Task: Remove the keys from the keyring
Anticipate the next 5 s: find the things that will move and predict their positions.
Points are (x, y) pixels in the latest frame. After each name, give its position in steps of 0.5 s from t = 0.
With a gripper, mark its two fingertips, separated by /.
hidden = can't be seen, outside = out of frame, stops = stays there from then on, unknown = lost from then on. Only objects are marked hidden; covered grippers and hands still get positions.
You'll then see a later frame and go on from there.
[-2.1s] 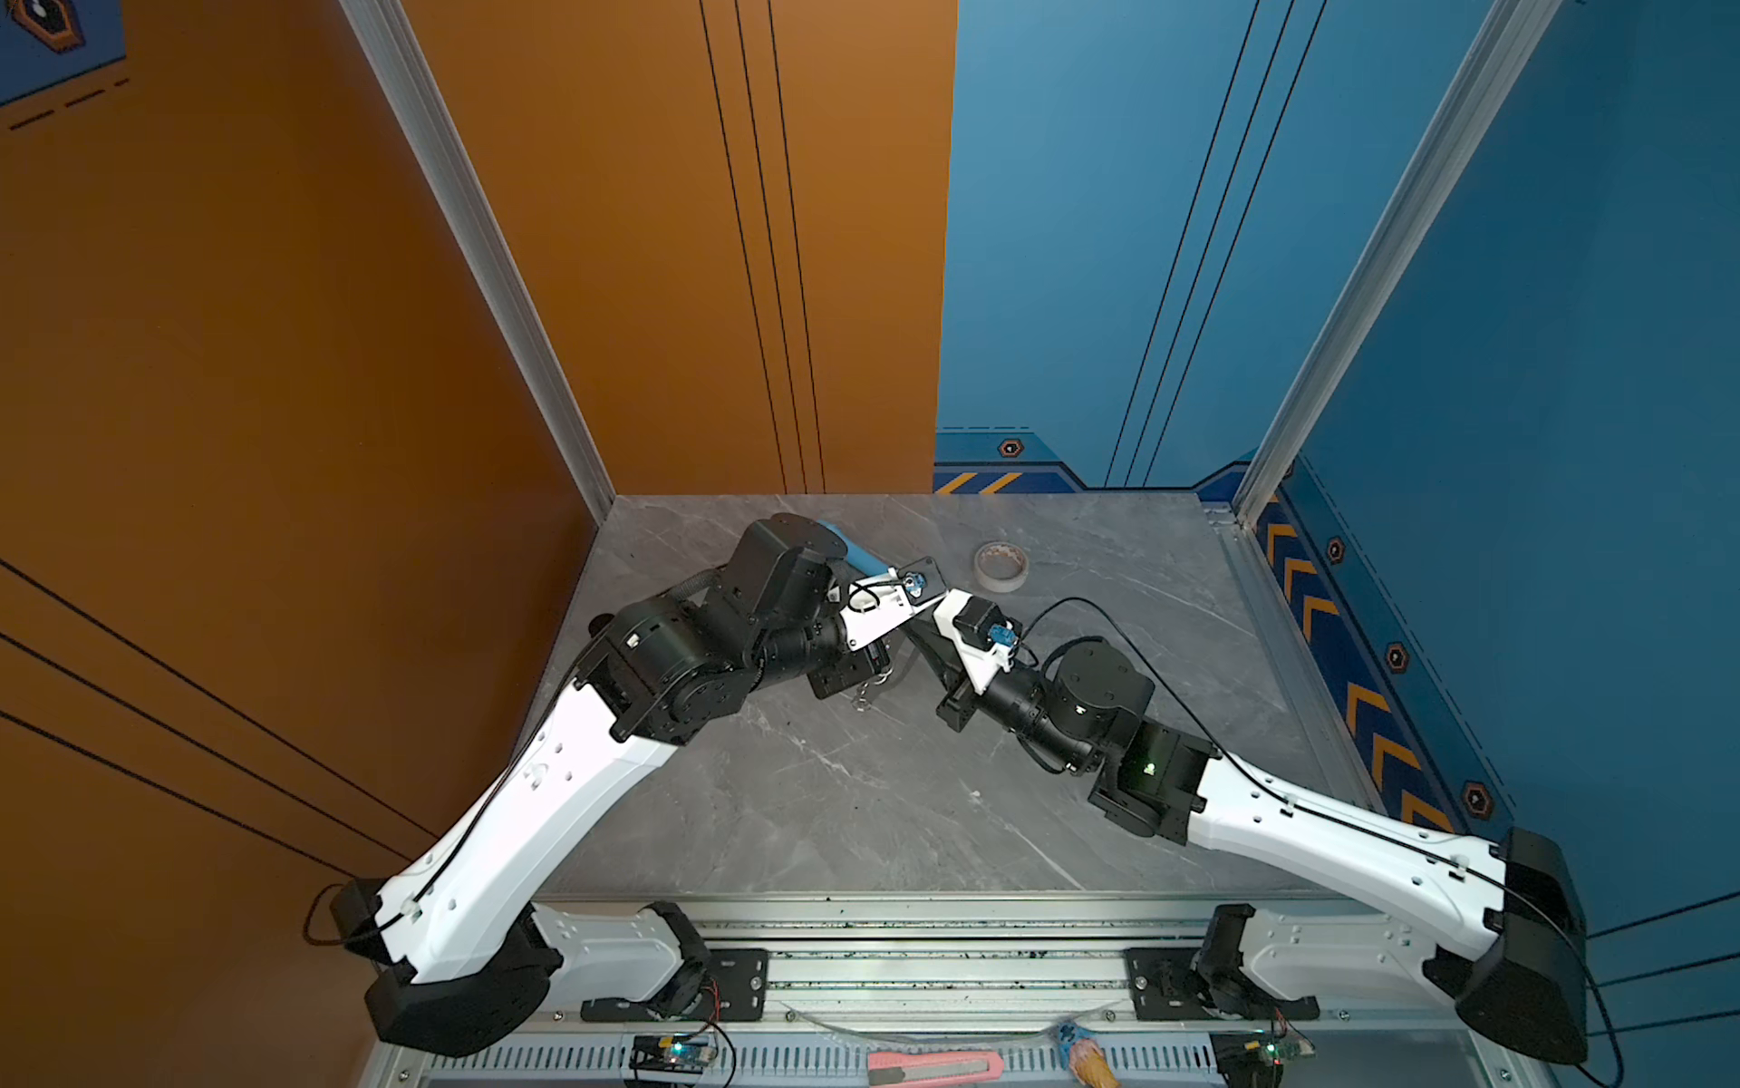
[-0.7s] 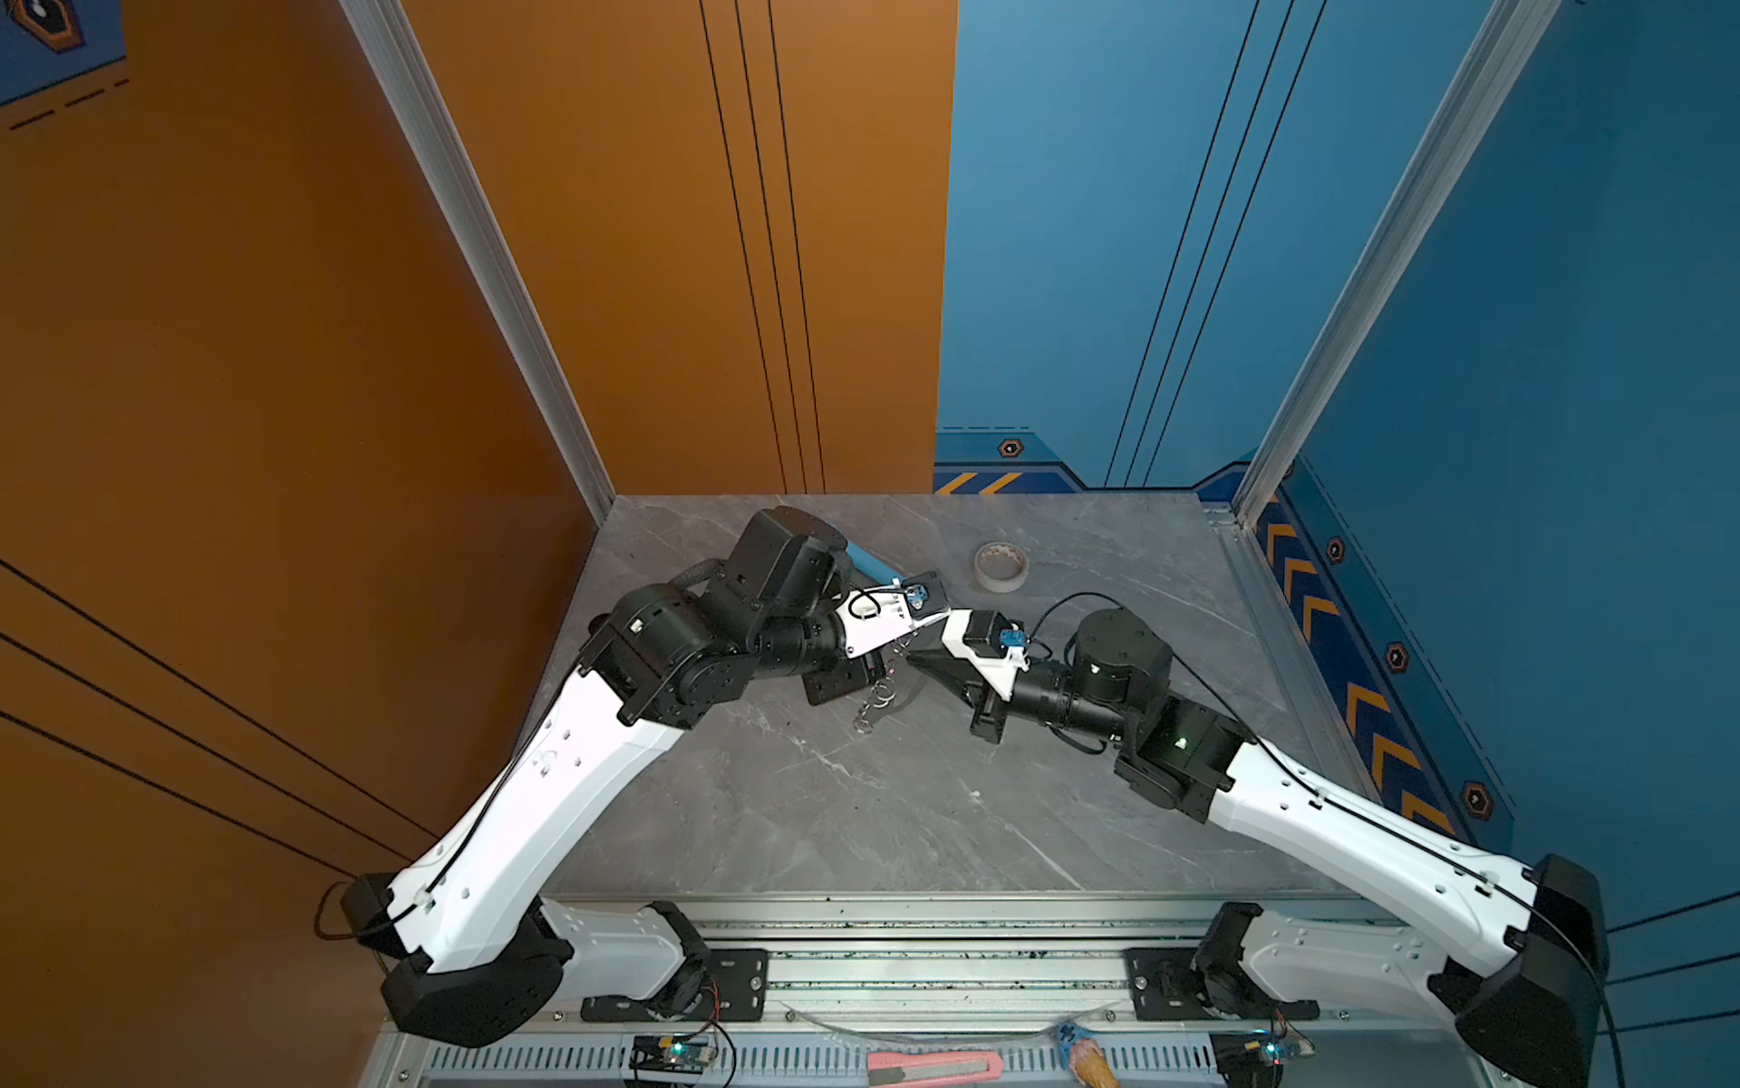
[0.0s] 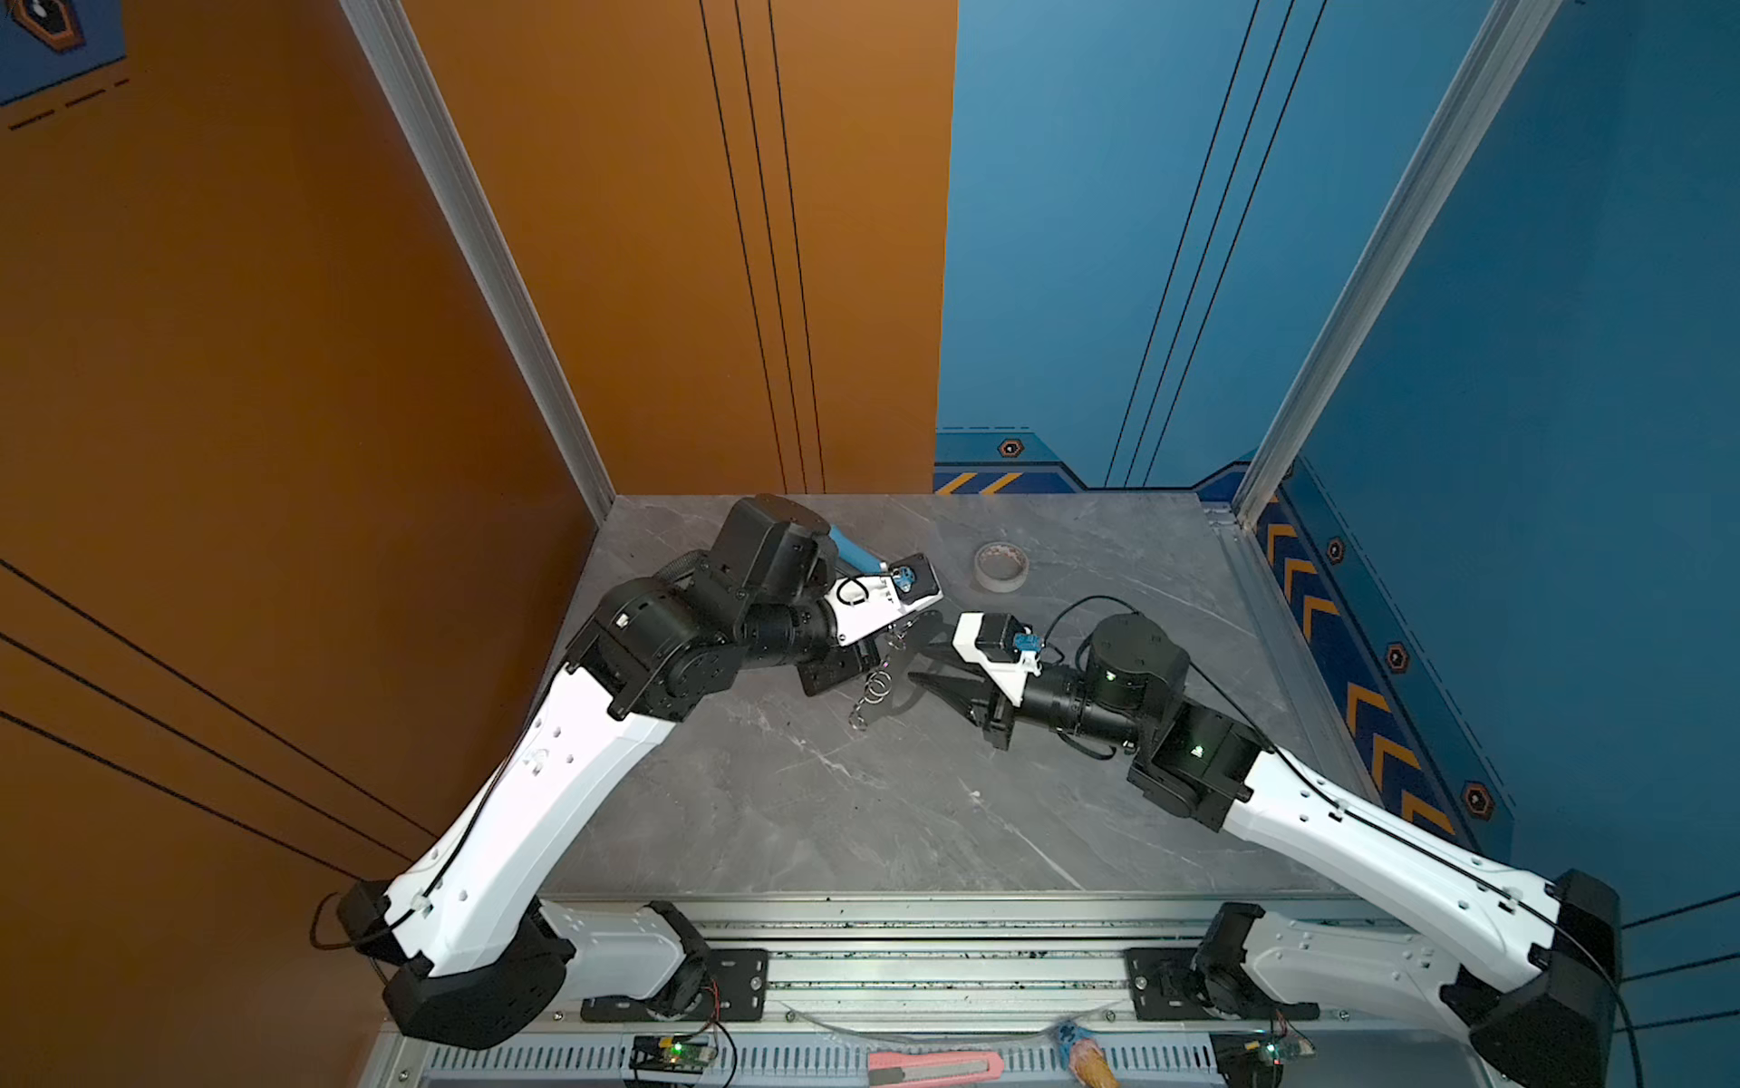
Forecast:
robot's left gripper: (886, 625)/(887, 627) (893, 631)/(894, 633) (894, 632)/(895, 633) (893, 632)/(893, 633) (879, 636)/(880, 637) (870, 641)/(870, 643) (872, 645)/(872, 647) (875, 640)/(875, 642) (862, 639)/(863, 641) (864, 656)/(864, 657) (868, 655)/(869, 657)
robot's right gripper: (911, 674)/(918, 651) (901, 657)/(910, 635) (899, 653)/(906, 630) (895, 648)/(896, 644) (887, 655)/(887, 654) (892, 653)/(892, 652) (893, 649)/(893, 648) (889, 647)/(889, 646) stops

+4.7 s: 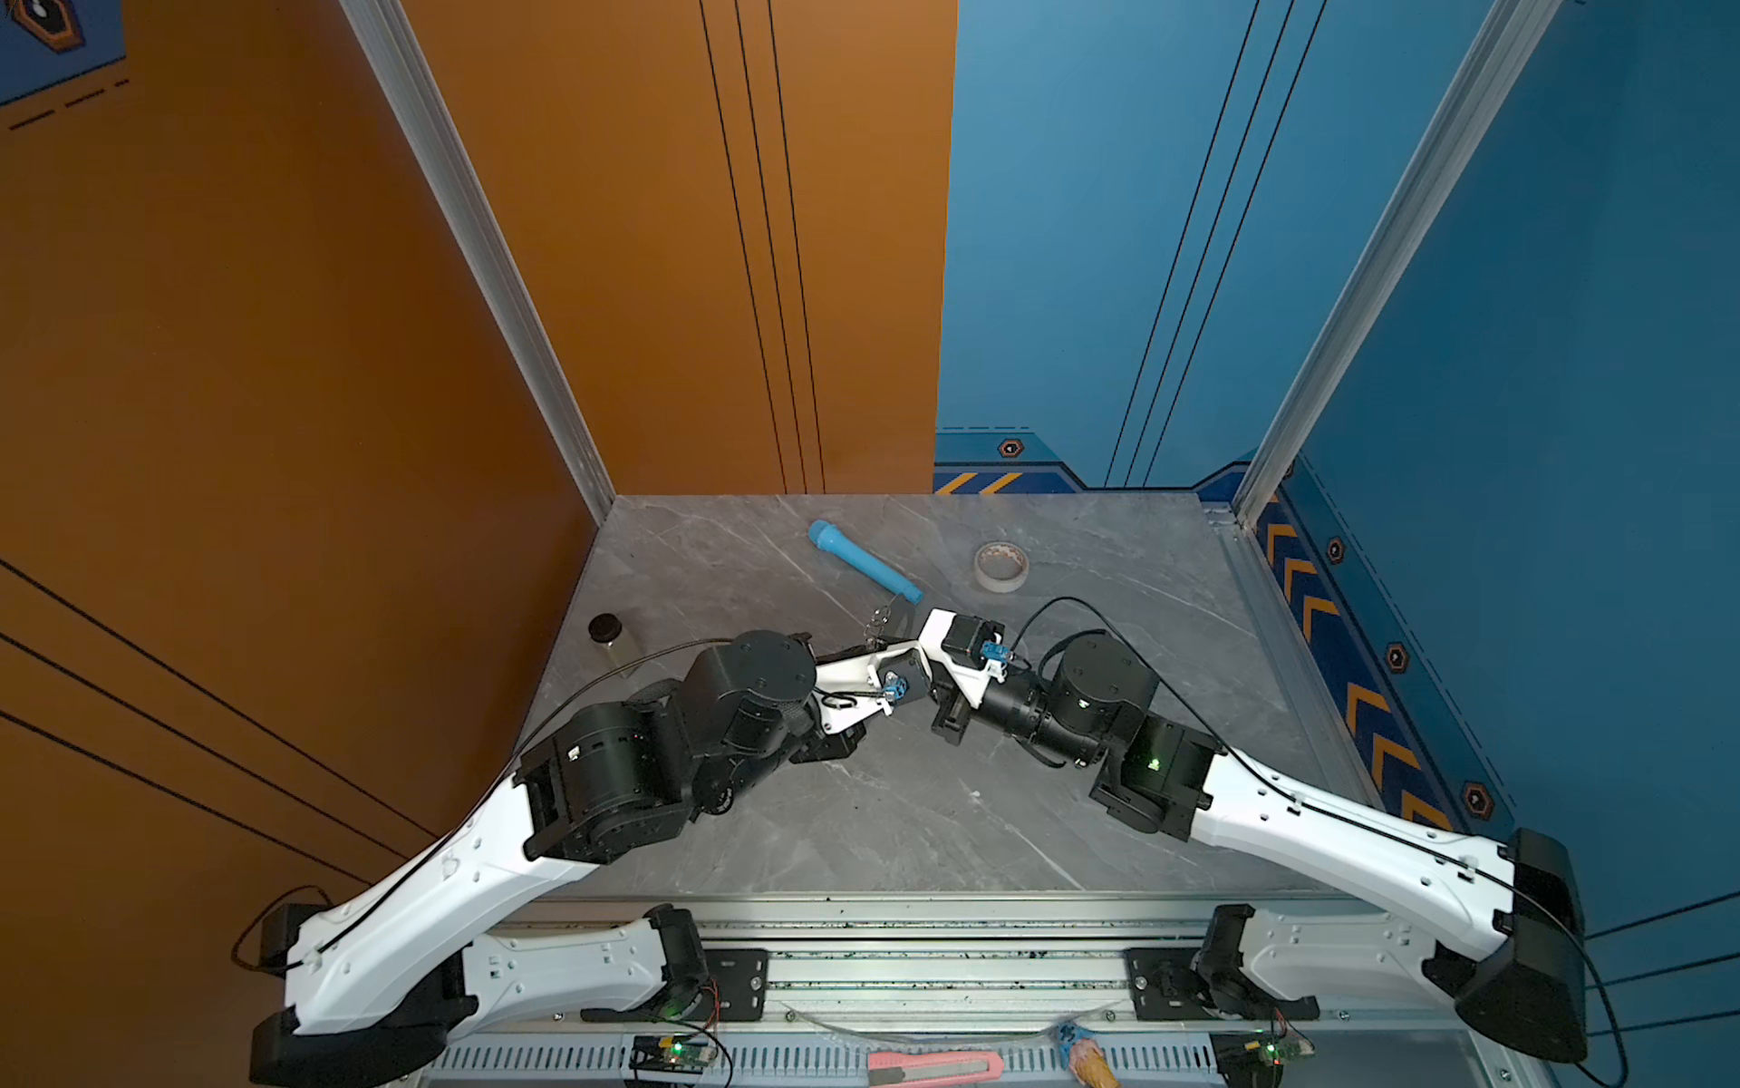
metal keyring with keys and blue tag: (878, 656) (874, 666) (869, 676) (863, 688) (853, 708) (849, 713) (840, 703) (829, 691) (852, 682) stops
robot's right gripper: (880, 641)/(880, 641) (878, 646)/(878, 645) (876, 653)/(876, 652) (875, 662)/(875, 661) (875, 672)/(881, 657) (882, 675)/(890, 653) (878, 683)/(885, 660) (887, 670)/(895, 648) (900, 674)/(913, 647) (907, 703)/(922, 673) (874, 701)/(887, 677)

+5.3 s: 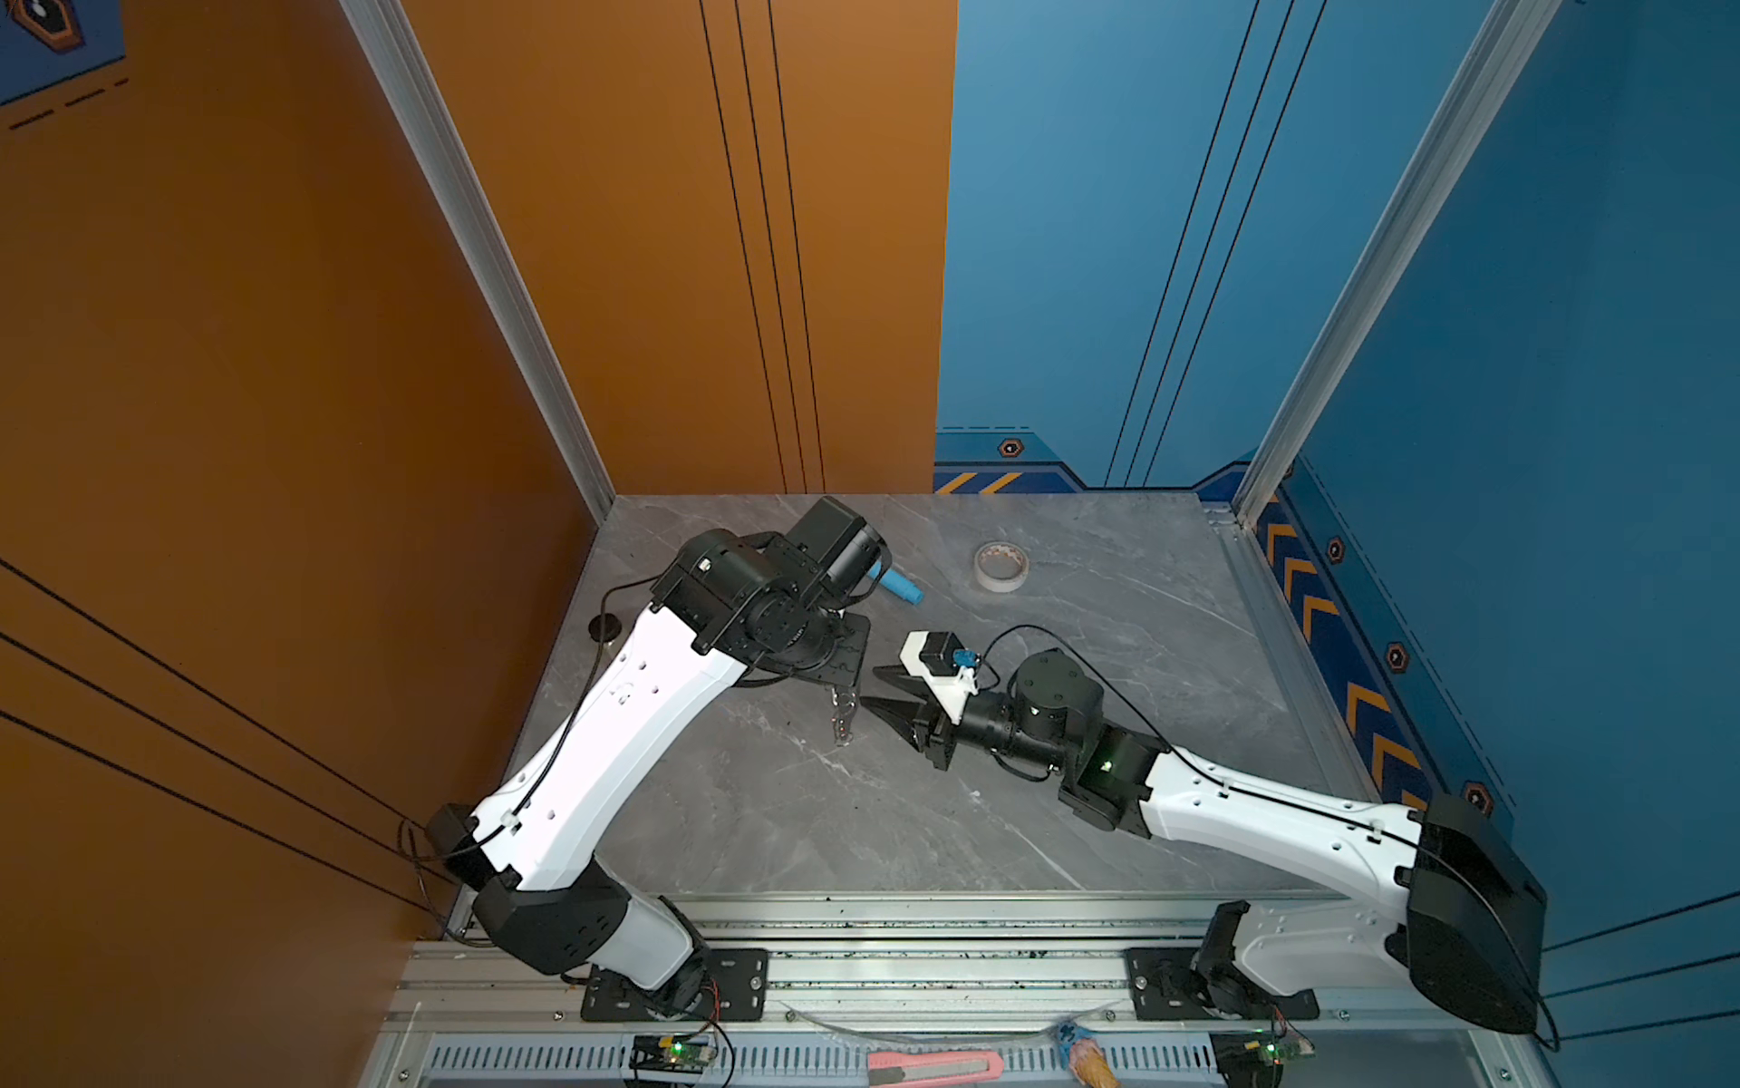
metal keyring with keys and blue tag: (843, 691) (835, 686) (864, 652) (875, 646) (881, 651) (885, 650) (884, 647) stops
robot's left gripper: (831, 658)/(832, 658) (828, 656)/(830, 656) (849, 632)/(850, 632) (858, 631)/(860, 630) (867, 635)/(868, 635) (871, 640)/(872, 639) (870, 638)/(871, 638) (858, 630)/(859, 630) (849, 633)/(850, 632) stops
robot's right gripper: (862, 701)/(874, 675) (855, 704)/(870, 672) (878, 697)/(894, 666) (873, 690)/(889, 664) (868, 653)/(882, 633) (866, 640)/(874, 628) (871, 625)/(871, 624) stops

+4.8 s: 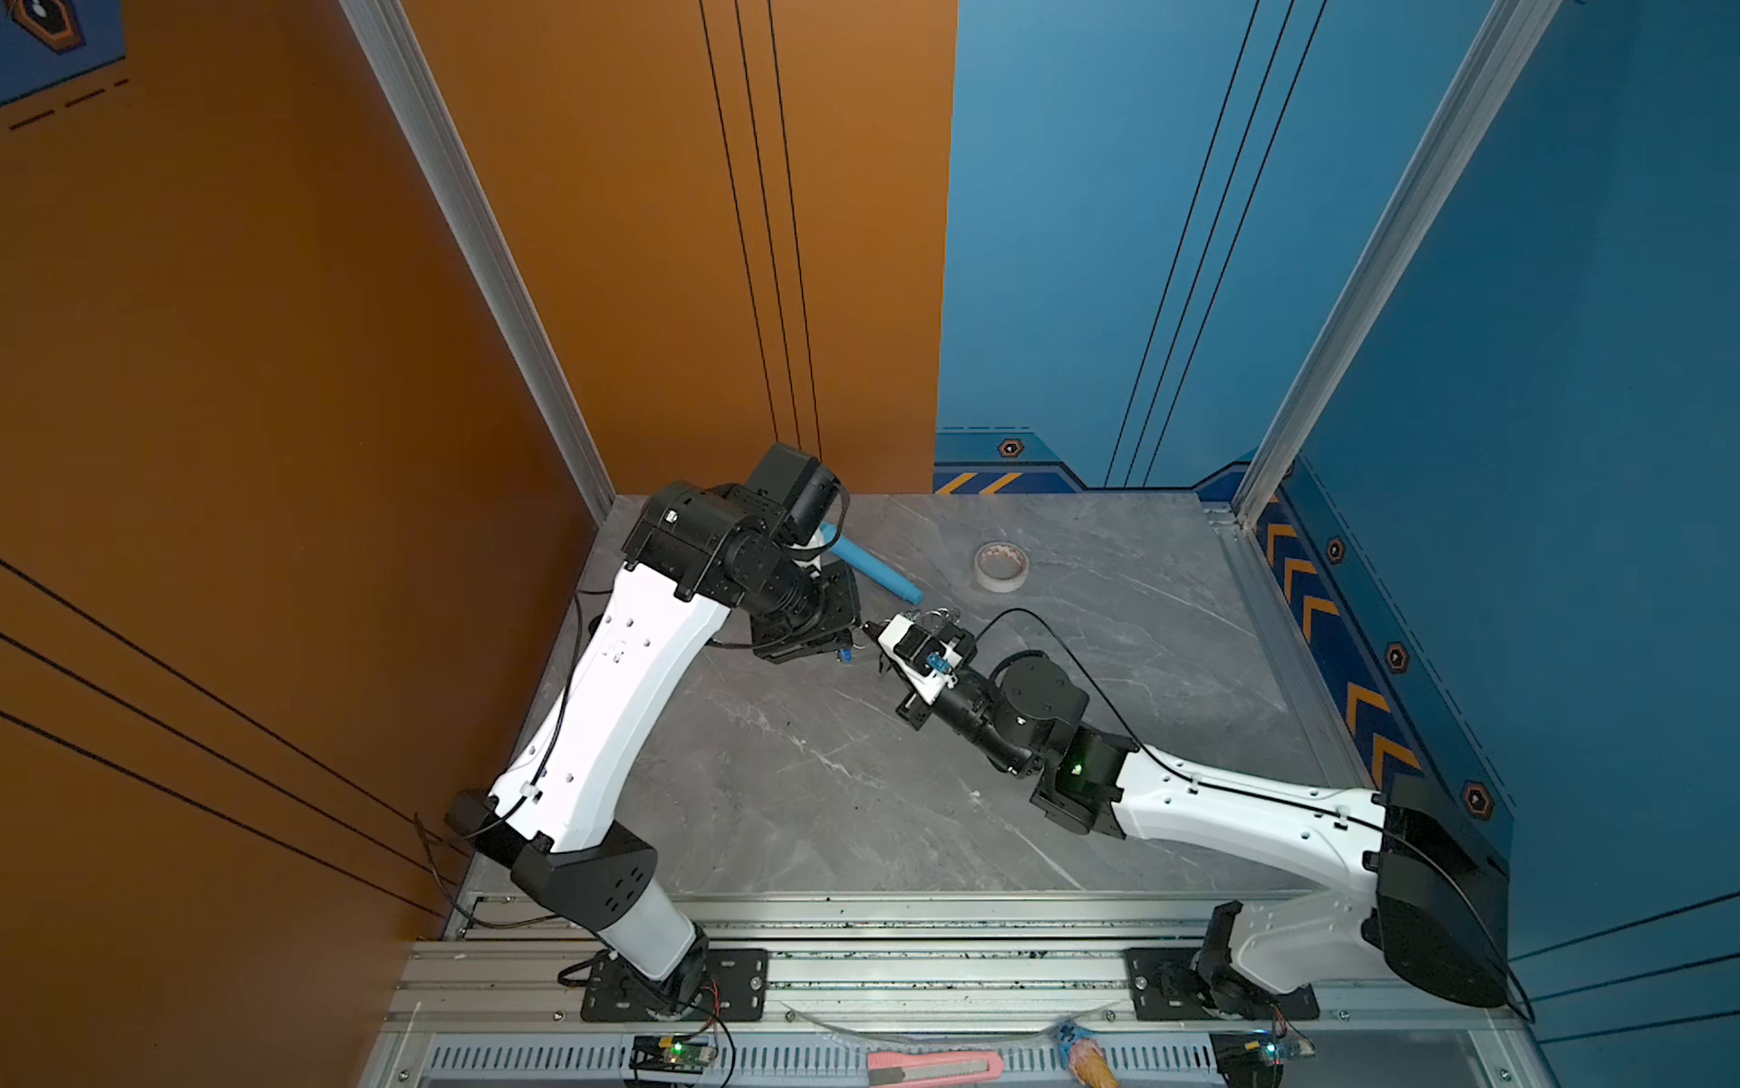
metal keyring with keys and blue tag: (873, 642) (880, 633) (891, 620) (897, 612) (891, 619) (886, 629) (898, 621) (911, 611) (920, 597) (925, 584) (930, 578)
robot's left gripper: (846, 643)/(847, 642) (855, 637)/(856, 636) (878, 638)/(880, 638) (875, 620)/(876, 620) (870, 619)/(872, 619) (865, 630)/(868, 630) (868, 620)/(886, 623) (875, 609)/(893, 613) (890, 605)/(899, 607) (897, 590)/(907, 593) (907, 587)/(917, 589)
robot's right gripper: (869, 625)/(869, 624) (871, 621)/(872, 621) (879, 605)/(880, 605) (886, 604)/(887, 603) (890, 602)/(891, 601) (886, 614)/(887, 614) (895, 603)/(895, 603) (900, 596)/(900, 596) (908, 586)/(908, 585) (911, 575)/(912, 575) (917, 569)/(917, 569)

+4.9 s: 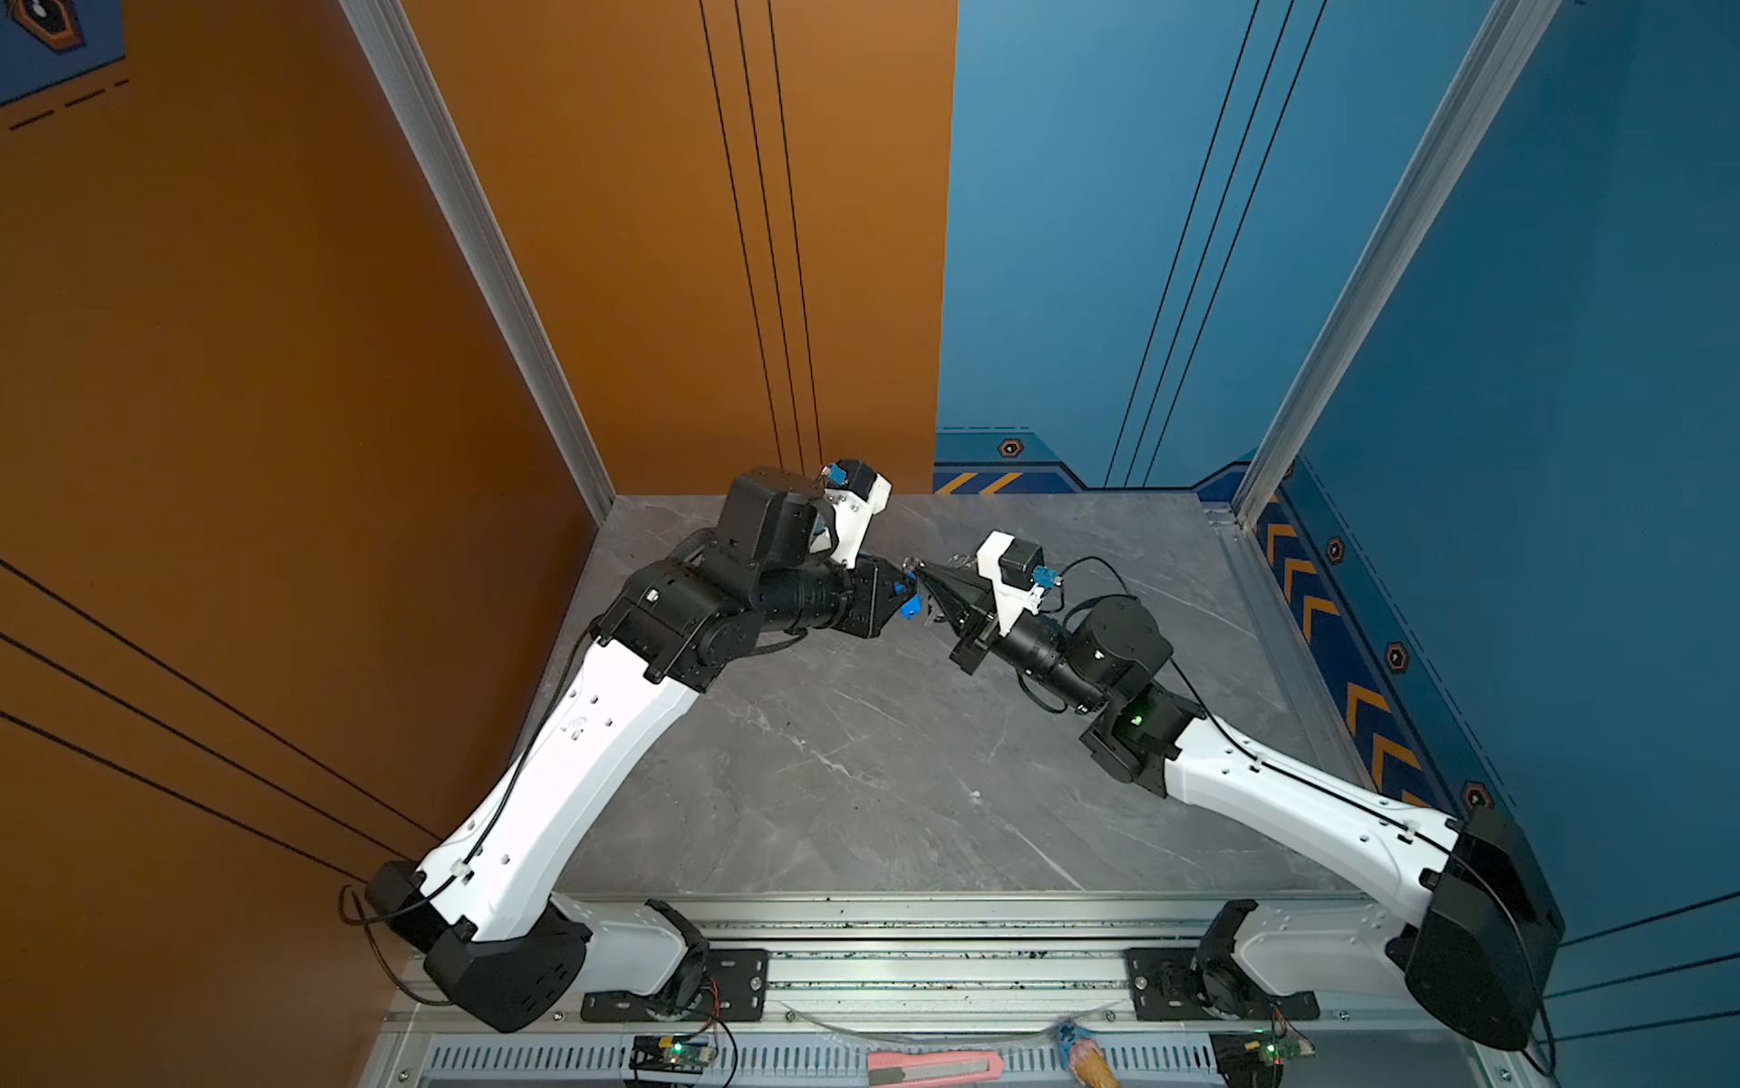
metal keyring with keys and blue tag: (930, 579) (932, 571) (938, 560) (932, 574) (925, 588) (919, 601) (923, 621) (895, 632) (885, 639) stops
robot's left gripper: (905, 587)/(917, 590) (912, 585)/(924, 587) (923, 588)/(924, 588) (917, 576)/(918, 576) (902, 579)/(903, 579) (892, 597)/(893, 597) (883, 623)/(885, 623) (891, 616)/(892, 616) (883, 617)/(884, 617) stops
robot's right gripper: (916, 570)/(917, 569) (920, 566)/(920, 566) (925, 566)/(925, 565) (930, 574)/(931, 573) (928, 580)/(928, 579) (917, 600)/(917, 599) (909, 623)/(910, 622) (921, 616)/(925, 611) (910, 623)/(922, 608) (884, 638)/(895, 620) (879, 632)/(888, 617)

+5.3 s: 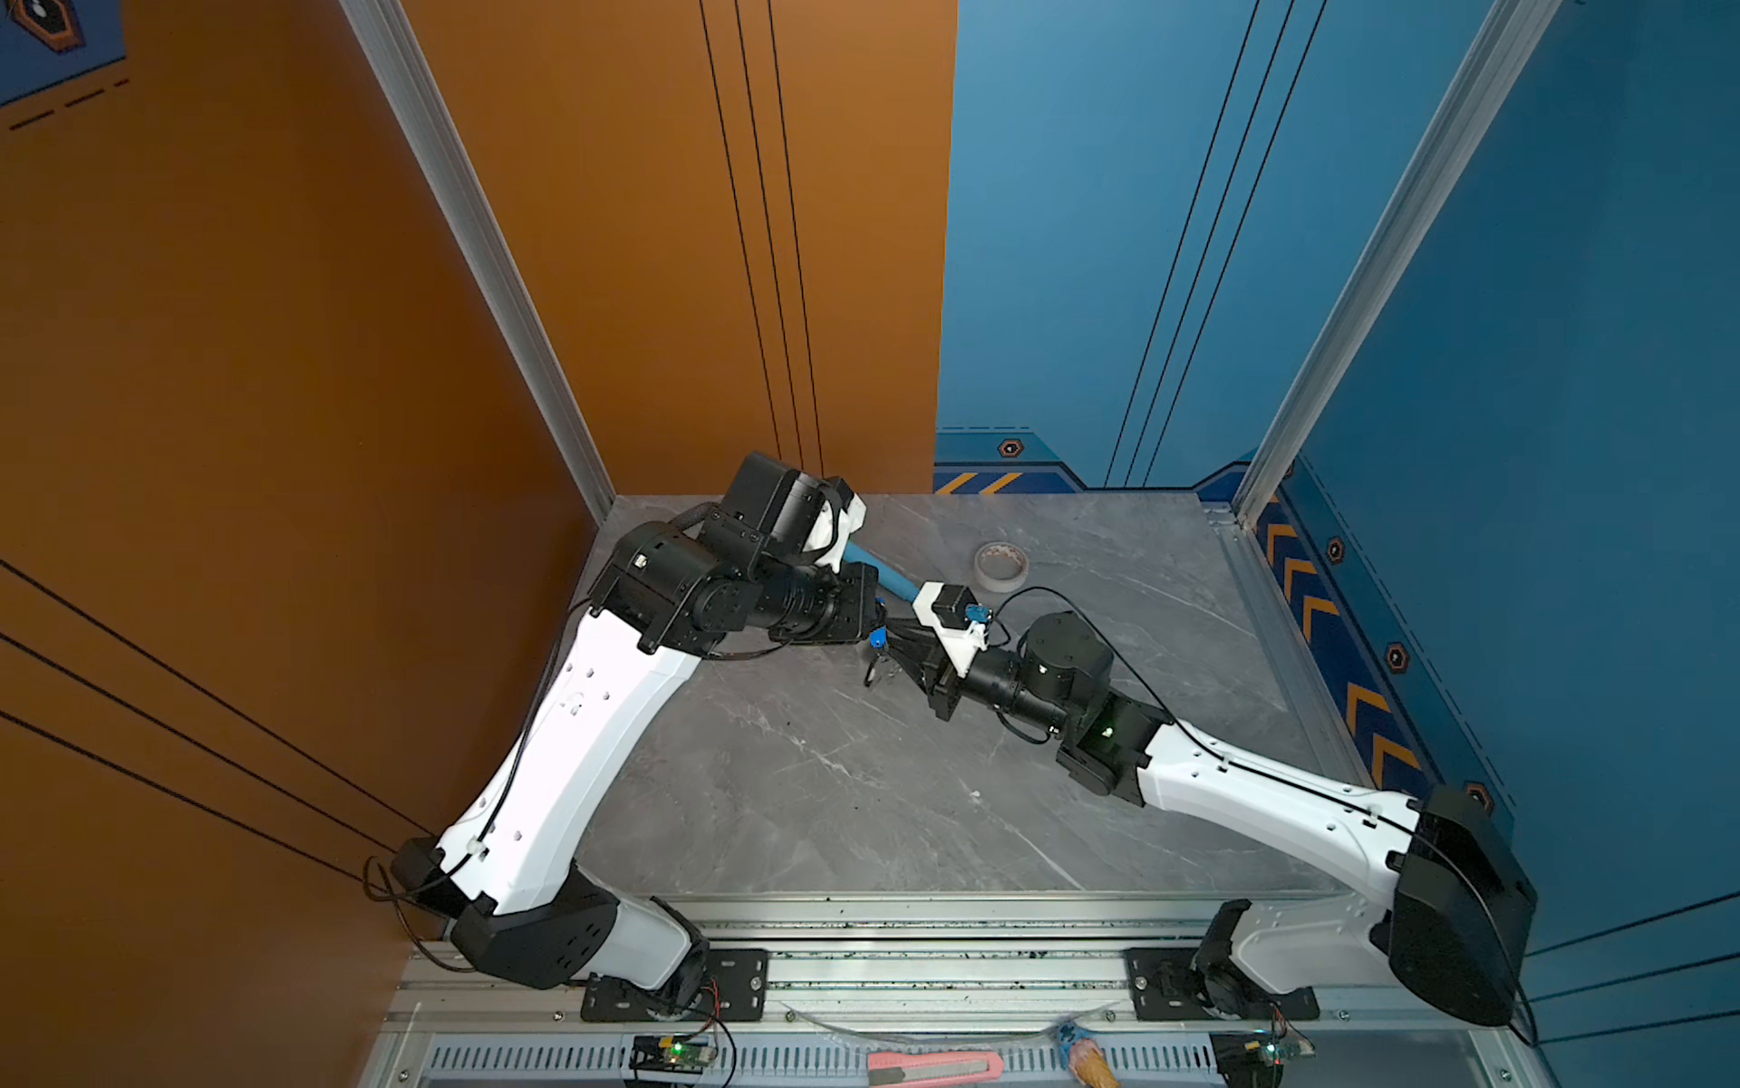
metal keyring with keys and blue tag: (881, 647) (892, 643) (889, 642) (887, 642) (880, 656) (866, 674) (858, 669) (867, 678) (865, 688) stops
robot's left gripper: (883, 619)/(885, 619) (886, 620)/(888, 620) (879, 632)/(881, 633) (874, 636)/(875, 636) (870, 638)/(871, 639) (870, 639)/(871, 639) (870, 637)/(871, 638) (869, 636)/(870, 637) (856, 655)/(857, 655) (860, 671)/(861, 672) (869, 670)/(870, 671)
robot's right gripper: (876, 637)/(885, 624) (884, 642)/(895, 622) (892, 632)/(897, 622) (892, 634)/(897, 625) (893, 649)/(902, 631) (878, 676)/(883, 662) (875, 670)/(882, 655) (886, 656)/(896, 637) (898, 681)/(909, 658) (872, 711)/(883, 689) (868, 692)/(880, 674)

